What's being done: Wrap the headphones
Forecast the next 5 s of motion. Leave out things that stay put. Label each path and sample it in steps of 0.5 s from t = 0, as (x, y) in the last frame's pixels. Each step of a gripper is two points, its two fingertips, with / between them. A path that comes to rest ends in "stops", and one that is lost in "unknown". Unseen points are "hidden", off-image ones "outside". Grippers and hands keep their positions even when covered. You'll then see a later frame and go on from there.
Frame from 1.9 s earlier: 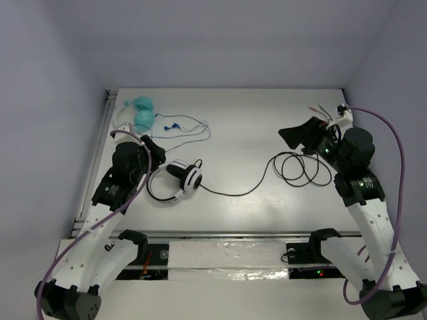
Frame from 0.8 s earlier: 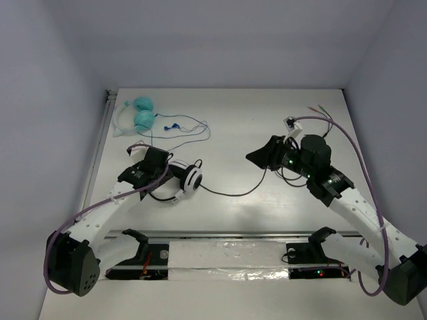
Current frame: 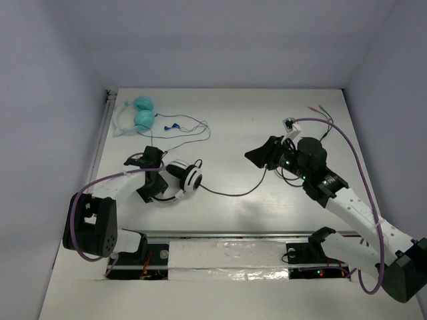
black and white wired headphones: (177, 181) (187, 178) (201, 149) (209, 139) (202, 122) (188, 115) (185, 126) (196, 134) (192, 122) (198, 136) (208, 158)
robot's left gripper: (151, 200)/(161, 193) (158, 191)/(160, 190) (169, 143)/(171, 142) (181, 137)/(183, 136) (176, 118)/(178, 117) (166, 115)/(167, 114) (160, 136)/(162, 135) (180, 143)/(181, 142) (173, 138)/(174, 136) (174, 150)/(175, 148) (182, 161)/(185, 161)
robot's right gripper: (245, 154)/(250, 153) (244, 159)/(247, 158) (232, 163)/(244, 160) (227, 157)/(238, 153) (228, 159)/(237, 156) (238, 170)/(238, 170) (241, 146)/(241, 146) (216, 168)/(216, 168) (207, 202)/(207, 202) (210, 196)/(210, 196) (220, 190)/(220, 190)

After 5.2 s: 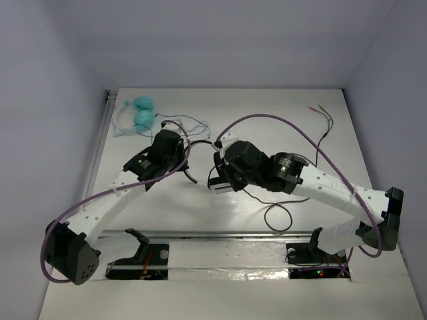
black and white wired headphones: (212, 168) (218, 179) (226, 177) (223, 155) (219, 131) (214, 132) (208, 139) (206, 152) (219, 174) (223, 178) (223, 168)
robot's left gripper: (184, 161)/(187, 161) (191, 169)/(194, 169) (200, 162)/(202, 163) (208, 152)/(210, 152) (198, 122)/(199, 121) (187, 108)/(189, 107) (169, 121)/(171, 120) (173, 151)/(176, 150) (189, 169)/(191, 169) (199, 167)/(201, 168) (200, 149)/(202, 150)
robot's right gripper: (228, 178)/(228, 178) (243, 154)/(243, 154) (246, 153)/(249, 152) (227, 159)/(230, 158) (223, 168)/(226, 167) (209, 192)/(209, 192) (205, 210)/(205, 210) (216, 192)/(216, 192) (234, 163)/(234, 163) (249, 148)/(252, 147) (230, 165)/(234, 164)

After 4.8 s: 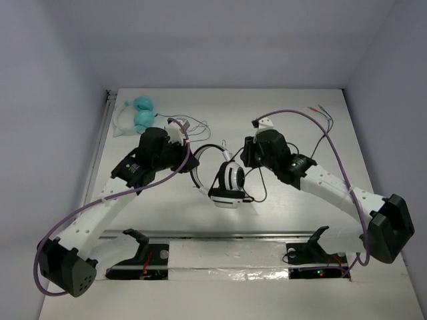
black and white wired headphones: (223, 179) (222, 157) (223, 143) (222, 131) (220, 121) (218, 119) (217, 120) (214, 106) (211, 91) (205, 96) (207, 119)
robot's left gripper: (197, 162)/(200, 163) (202, 138)/(204, 138) (203, 124)/(205, 124) (197, 112)/(199, 112) (191, 105)/(193, 105) (187, 102)/(190, 102) (188, 102)/(190, 102) (190, 100)/(192, 100) (183, 91)/(185, 90) (169, 94)/(172, 93) (172, 129)/(174, 128)
robot's right gripper: (241, 155)/(246, 154) (221, 166)/(225, 165) (221, 157)/(222, 157) (229, 163)/(235, 162) (231, 168)/(238, 165) (236, 165)/(245, 163) (234, 158)/(244, 156) (231, 156)/(237, 155) (220, 170)/(220, 170) (215, 201)/(215, 201) (220, 200)/(220, 200)

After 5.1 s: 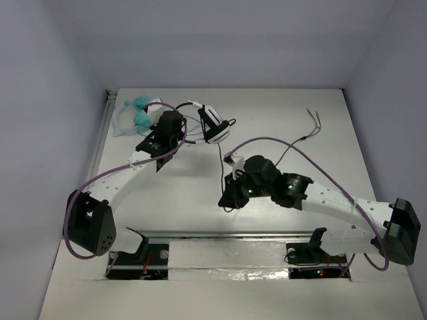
black and white wired headphones: (207, 124) (214, 129) (214, 163) (215, 180) (223, 180) (229, 167) (233, 150) (232, 132) (226, 113) (221, 95) (208, 130)
robot's left gripper: (173, 129)/(175, 128) (183, 133)/(185, 132) (182, 160)/(185, 159) (183, 173)/(186, 173) (196, 168)/(198, 169) (203, 156)/(206, 156) (205, 132)/(207, 132) (210, 112)/(213, 113) (212, 98)/(215, 97) (190, 96)/(193, 94) (173, 133)/(175, 132)
robot's right gripper: (218, 205)/(218, 205) (210, 211)/(210, 211) (218, 179)/(218, 179) (234, 150)/(234, 150) (249, 150)/(249, 150) (233, 151)/(236, 150) (221, 153)/(225, 151) (216, 157)/(220, 155) (214, 161)/(215, 160) (203, 195)/(203, 195) (214, 200)/(214, 200)

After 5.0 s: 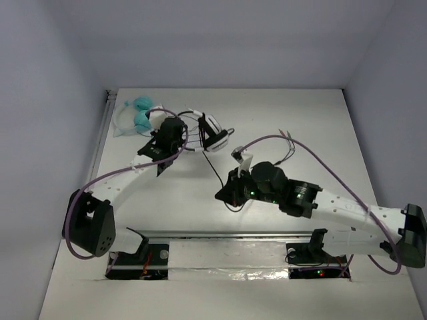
black and white wired headphones: (207, 132) (217, 166) (221, 175) (223, 171) (215, 166) (219, 163) (234, 157) (232, 128) (211, 106) (192, 130) (211, 170)
robot's left gripper: (173, 136)/(176, 135) (181, 164)/(184, 164) (191, 172)/(194, 173) (193, 161)/(196, 161) (180, 148)/(183, 149) (189, 153)/(192, 154) (210, 135)/(212, 136) (207, 112)/(209, 112) (177, 105)/(179, 103) (157, 138)/(159, 136) (180, 169)/(182, 168)
robot's right gripper: (214, 196)/(214, 196) (227, 160)/(227, 160) (233, 146)/(233, 146) (240, 146)/(242, 146) (243, 151)/(246, 151) (249, 153)/(252, 153) (226, 154)/(229, 154) (222, 164)/(224, 164) (202, 194)/(202, 194) (210, 206)/(210, 206) (229, 174)/(229, 174)

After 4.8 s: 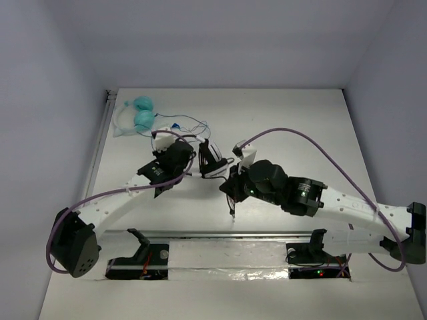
black and white wired headphones: (207, 158) (216, 183) (229, 179) (236, 183) (239, 171) (237, 156) (235, 150) (236, 145) (237, 144) (239, 143) (235, 128)
robot's left gripper: (170, 157)/(173, 157) (184, 174)/(187, 174) (197, 168)/(200, 169) (208, 163)/(211, 163) (209, 147)/(212, 148) (205, 136)/(208, 136) (202, 131)/(205, 131) (204, 128)/(206, 128) (206, 127)/(209, 127) (207, 124)/(210, 124) (206, 114)/(208, 114)
robot's right gripper: (220, 187)/(220, 187) (241, 161)/(241, 161) (242, 150)/(242, 150) (231, 154)/(235, 153) (228, 157)/(231, 156) (248, 148)/(252, 148) (241, 161)/(249, 159) (237, 161)/(242, 159) (238, 162)/(245, 159) (231, 166)/(239, 163) (231, 170)/(231, 170)

